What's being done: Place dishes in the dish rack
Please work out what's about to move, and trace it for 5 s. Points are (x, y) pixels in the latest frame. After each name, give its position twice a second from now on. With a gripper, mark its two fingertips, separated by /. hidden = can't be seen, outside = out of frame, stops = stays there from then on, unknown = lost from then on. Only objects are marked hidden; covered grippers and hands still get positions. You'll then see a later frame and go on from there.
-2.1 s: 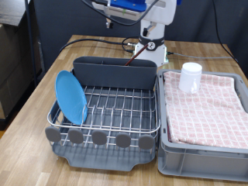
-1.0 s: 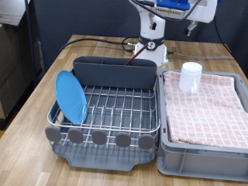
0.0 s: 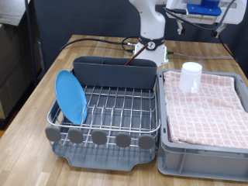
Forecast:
white mug: (190, 78) (190, 78) (190, 78) (190, 78) (190, 78) (190, 78) (190, 78) hidden hidden hidden (186, 69)
gripper: (182, 34)/(210, 37) (182, 50)/(207, 52) (181, 64)/(206, 65) (177, 71)/(201, 72) (177, 82)/(201, 82) (181, 84)/(205, 84) (181, 87)/(205, 87) (185, 88)/(199, 88) (191, 88)/(193, 88) (190, 87)/(192, 87) (190, 82)/(192, 82)

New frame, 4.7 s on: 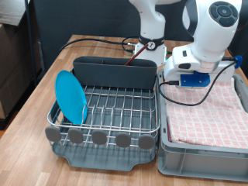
white mug: hidden (186, 69) (179, 58) (172, 61) (158, 73) (149, 91) (150, 104) (151, 104) (153, 111) (151, 121) (148, 132)
gripper: (190, 85)/(192, 85) (188, 79)/(191, 79) (181, 66)/(183, 67) (175, 69)/(177, 69) (160, 78)/(162, 79) (151, 98)/(154, 99) (152, 112)/(155, 112) (155, 109)/(158, 109) (155, 118)/(158, 118) (153, 131)/(157, 131) (148, 139)/(151, 139)

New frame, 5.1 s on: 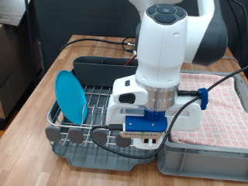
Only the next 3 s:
white mug: (148, 134) (145, 139) (145, 146) (147, 151) stops
gripper: (147, 140)/(150, 140) (142, 146)/(145, 147) (141, 150)/(144, 150) (134, 150)/(154, 151) (132, 141)/(166, 143) (136, 118)/(172, 119) (140, 96)/(177, 97)

